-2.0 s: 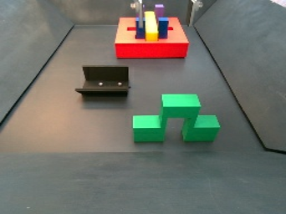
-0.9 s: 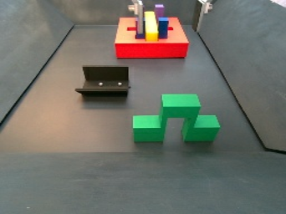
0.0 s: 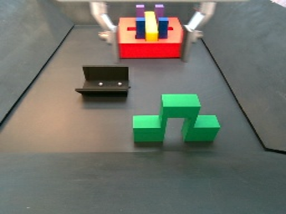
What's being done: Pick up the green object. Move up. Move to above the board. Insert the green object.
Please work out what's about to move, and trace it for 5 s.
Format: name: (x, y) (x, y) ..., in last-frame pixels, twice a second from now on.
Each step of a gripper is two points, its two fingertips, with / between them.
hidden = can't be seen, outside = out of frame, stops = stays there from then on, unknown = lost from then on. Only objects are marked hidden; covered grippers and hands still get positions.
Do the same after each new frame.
green arch-shaped block: (176, 120) (176, 120) (176, 120) (176, 120) (176, 120) (175, 120) (175, 120) (176, 120) (178, 120) (178, 121) (180, 114)
gripper: (117, 57)/(178, 57) (140, 63)/(198, 65) (138, 80)/(191, 82) (145, 88)/(196, 90) (148, 94)/(197, 95) (150, 102)/(197, 102) (152, 110)/(197, 110) (154, 114)/(198, 114) (167, 115)/(187, 115) (167, 115)/(187, 115) (165, 117)/(185, 116)

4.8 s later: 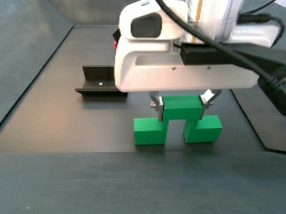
green arch-shaped block: (178, 122) (182, 101) (186, 81) (190, 23) hidden hidden hidden hidden hidden (143, 0) (142, 2)
gripper: (167, 117)/(187, 116) (167, 115)/(187, 115) (170, 84)/(194, 83) outside outside outside outside outside outside outside outside

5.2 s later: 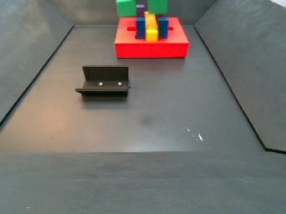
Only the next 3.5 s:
green arch-shaped block: (142, 4) (150, 11) (151, 14) (151, 17) (151, 19) (149, 23) (149, 25) (150, 26)
gripper: outside (144, 2)/(155, 1) (144, 6)/(155, 5) (144, 9)/(155, 8) (144, 11)/(155, 10) (142, 17)/(153, 16) (142, 20)/(153, 19) (143, 21)/(153, 20)

